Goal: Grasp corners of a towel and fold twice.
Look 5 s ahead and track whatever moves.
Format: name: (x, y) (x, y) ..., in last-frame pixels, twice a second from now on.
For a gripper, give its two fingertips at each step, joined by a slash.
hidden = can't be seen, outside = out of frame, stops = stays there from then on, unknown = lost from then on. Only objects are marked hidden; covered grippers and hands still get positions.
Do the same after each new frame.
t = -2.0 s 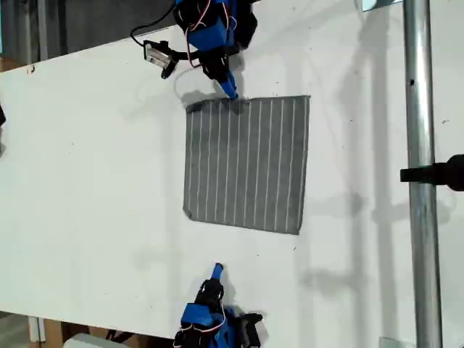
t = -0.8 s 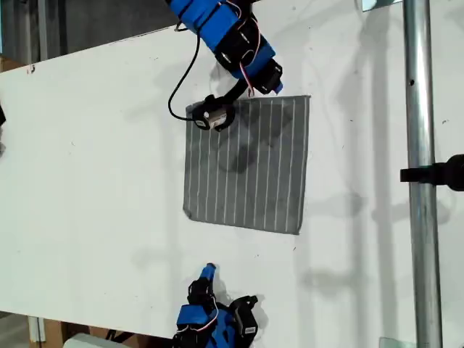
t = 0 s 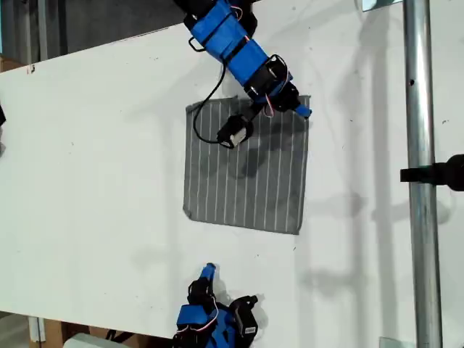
robot's left gripper: (211, 262)/(211, 262) (211, 262)/(211, 262) (211, 262)/(211, 262) (211, 262)/(211, 262) (211, 262)/(211, 262) (211, 262)/(211, 262) (211, 262)/(211, 262) (211, 262)/(211, 262) (211, 262)/(211, 262) (218, 263)/(218, 263) (257, 235)/(257, 235)
robot's right gripper: (281, 95)/(260, 76) (284, 97)/(282, 95) (276, 116)/(271, 109) (257, 119)/(252, 112) (256, 103)/(249, 93) (266, 99)/(248, 78) (273, 88)/(251, 67) (276, 94)/(273, 90) (279, 99)/(279, 99) (278, 104)/(277, 104) (277, 106)/(276, 106)

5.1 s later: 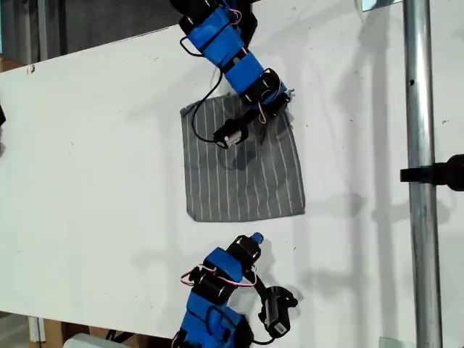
gray striped towel: (241, 157) (241, 157) (241, 157) (240, 157) (239, 158) (243, 172) (237, 176) (219, 177) (205, 176) (208, 175) (211, 174)
robot's left gripper: (261, 232)/(261, 233) (273, 223)/(256, 235) (285, 210)/(271, 221) (290, 209)/(279, 220) (286, 220)/(286, 220) (278, 233)/(277, 233) (271, 237)/(271, 237) (219, 225)/(219, 225) (188, 226)/(188, 227) (211, 227)/(211, 227) (194, 239)/(187, 257)
robot's right gripper: (276, 106)/(276, 106) (277, 106)/(276, 106) (277, 107)/(276, 106) (277, 107)/(276, 106) (277, 107)/(276, 106) (282, 119)/(282, 119) (281, 140)/(281, 140) (227, 136)/(227, 136) (185, 133)/(185, 133) (216, 117)/(216, 117) (201, 98)/(197, 81)

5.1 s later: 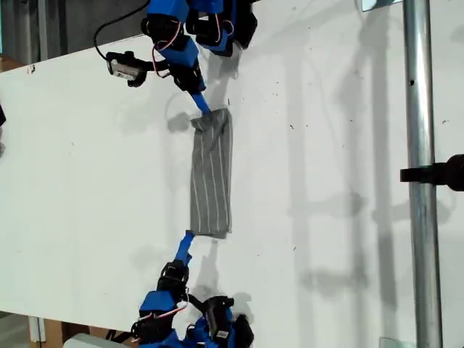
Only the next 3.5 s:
gray striped towel: (212, 174) (211, 175) (211, 172) (213, 162) (218, 152) (218, 164) stops
robot's left gripper: (189, 247)/(183, 264) (204, 262)/(204, 263) (209, 259)/(208, 260) (211, 260)/(210, 262) (213, 260)/(211, 262) (214, 259)/(213, 261) (220, 255)/(219, 257) (224, 263)/(223, 265)
robot's right gripper: (202, 95)/(200, 77) (211, 99)/(213, 78) (209, 135)/(211, 115) (213, 93)/(213, 92) (206, 150)/(206, 150) (173, 145)/(175, 132) (203, 96)/(212, 74) (215, 91)/(221, 73)

